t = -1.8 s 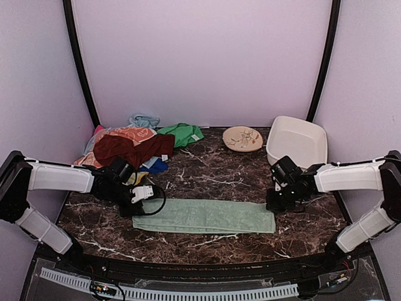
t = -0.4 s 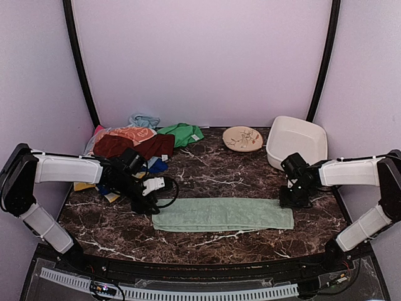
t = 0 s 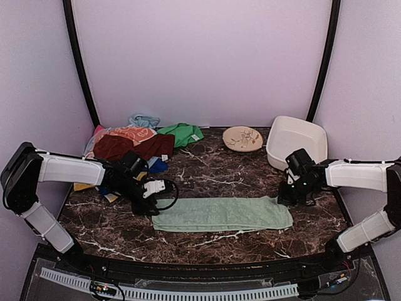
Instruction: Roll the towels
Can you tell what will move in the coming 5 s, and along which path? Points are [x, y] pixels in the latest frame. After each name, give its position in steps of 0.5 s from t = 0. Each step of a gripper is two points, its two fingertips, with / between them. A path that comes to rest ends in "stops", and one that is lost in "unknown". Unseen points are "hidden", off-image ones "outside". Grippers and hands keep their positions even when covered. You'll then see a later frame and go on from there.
light green panda towel: [222, 214] [236, 210] [231, 210] [218, 210] [211, 211] [205, 211] [200, 212] [197, 213] stops
robot's left gripper: [156, 203]/[158, 214] [163, 206]/[164, 219] [147, 195]/[150, 207] [144, 199]/[147, 210] [143, 199]/[146, 210] [143, 200]/[146, 211] [150, 203]/[153, 214] [156, 206]/[159, 214] [151, 199]/[154, 208] [157, 191]/[160, 201] [162, 206]/[164, 215]
robot's right gripper: [279, 201]/[279, 201] [295, 190]/[295, 190] [268, 182]/[269, 182] [224, 187]/[224, 187] [197, 193]/[198, 193] [185, 194]/[186, 194] [179, 199]/[179, 199] [174, 202]/[174, 202] [167, 200]/[175, 204] [198, 178]/[203, 182] [215, 201]/[219, 204]

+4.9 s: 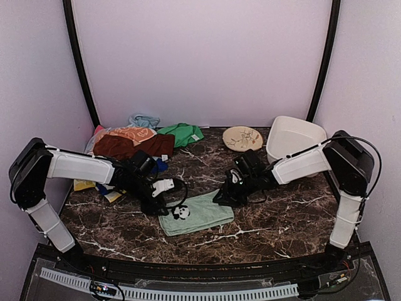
light green panda towel: [195, 214] [194, 214] [194, 214] [198, 217] [202, 221] [203, 221] [203, 222] [203, 211] [203, 196] stops
robot's left gripper: [165, 205]/[167, 214] [159, 203]/[161, 214] [165, 191]/[167, 206] [165, 205]/[165, 219] [177, 179]/[178, 196] [167, 159]/[170, 182] [152, 181]/[156, 203] [147, 183]/[151, 204] [170, 196]/[167, 219] [186, 201]/[181, 221] [191, 205]/[187, 224]
robot's right gripper: [214, 201]/[219, 204] [213, 190]/[219, 194] [211, 191]/[216, 192] [228, 206]/[230, 206] [231, 229]/[233, 229] [222, 205]/[226, 206] [185, 210]/[187, 210] [192, 205]/[193, 205] [197, 180]/[198, 181] [197, 166]/[203, 171] [208, 188]/[214, 192]

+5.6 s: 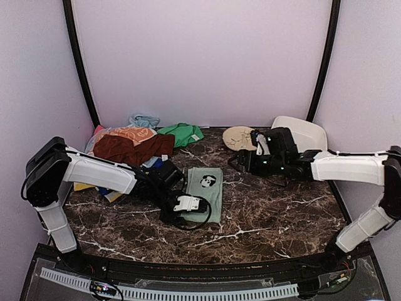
robot's left gripper: [188, 209]/[186, 225] [191, 206]/[189, 222] [188, 190]/[190, 202] [188, 189]/[190, 199] [168, 189]/[170, 199] [174, 206]/[172, 221] [187, 207]/[185, 222] [189, 219]/[188, 222] [188, 217]/[188, 219] [186, 221]/[186, 222] [187, 222]/[187, 223]
robot's right gripper: [229, 162]/[245, 167] [241, 172]/[260, 161] [219, 238]/[220, 216] [208, 226]/[208, 212] [208, 219]/[208, 218] [201, 213]/[202, 213] [203, 223]/[203, 223] [203, 223]/[203, 223] [206, 210]/[211, 205] [236, 177]/[253, 165] [215, 242]/[219, 219]

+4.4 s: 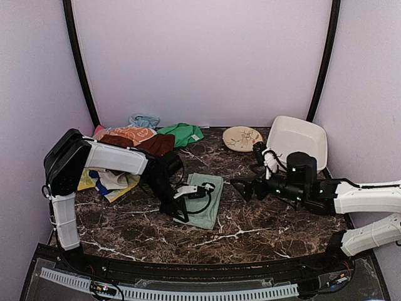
light green panda towel: [200, 201] [199, 202] [199, 202] [199, 201] [199, 197] [200, 192] [202, 191] [203, 191] [203, 191] [200, 197] [191, 212]
robot's left gripper: [187, 220]/[187, 221] [186, 224]/[186, 224] [186, 222]/[187, 223] [186, 220]/[186, 221] [168, 205]/[169, 212] [172, 207]/[169, 222] [184, 204]/[180, 218] [189, 202]/[186, 213] [191, 205]/[190, 207] [189, 213]/[189, 214] [179, 232]/[179, 233]
robot's right gripper: [231, 181]/[249, 168] [216, 231]/[224, 207] [199, 239]/[198, 225] [196, 227]/[195, 220] [195, 225]/[195, 220] [195, 209]/[195, 208] [199, 207]/[199, 207] [200, 207]/[200, 207] [200, 205]/[200, 205] [211, 181]/[217, 181] [241, 158]/[261, 149]

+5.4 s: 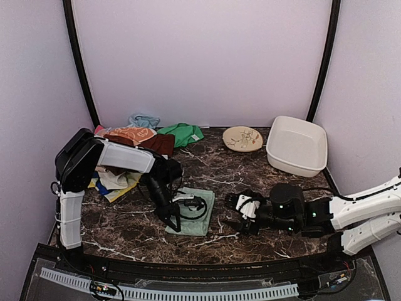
light green panda towel: [190, 211] [190, 211] [190, 211] [189, 209] [189, 201] [191, 201] [193, 200] [192, 201] [189, 206] stops
robot's left gripper: [178, 230]/[178, 231] [179, 230]/[179, 231] [178, 229]/[178, 230] [163, 214]/[161, 221] [168, 205]/[166, 217] [183, 205]/[180, 218] [186, 211]/[185, 214] [183, 214]/[183, 216] [181, 221]/[181, 223] stops
robot's right gripper: [222, 222]/[229, 199] [193, 243]/[190, 228] [188, 231]/[187, 226] [189, 226]/[189, 226] [189, 214]/[189, 214] [192, 212]/[192, 212] [195, 211]/[195, 211] [203, 198]/[216, 187] [234, 173]/[254, 159] [206, 227]/[208, 210] [191, 234]/[189, 222]

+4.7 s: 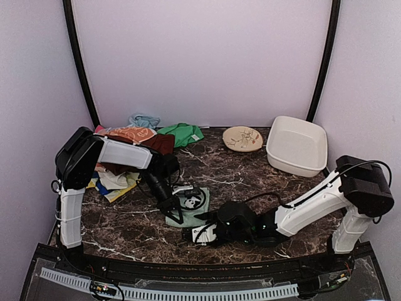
light green panda towel: [187, 208] [187, 206] [184, 202] [181, 197] [181, 195] [183, 195] [184, 195] [185, 205] [185, 209] stops
robot's left gripper: [181, 221]/[181, 223] [181, 220]/[181, 222] [167, 206]/[167, 214] [155, 200]/[155, 212] [171, 202]/[169, 216] [177, 200]/[175, 212] [179, 202]/[179, 204] [179, 215]/[179, 218] [180, 220]/[180, 222] stops
robot's right gripper: [196, 232]/[195, 217] [189, 228]/[188, 219] [187, 219]/[187, 217] [183, 210]/[183, 209] [184, 206]/[185, 206] [184, 205]/[184, 205] [185, 202]/[187, 203] [211, 183]/[225, 177] [227, 184]/[243, 168] [195, 235]/[195, 216] [186, 228]/[184, 216]

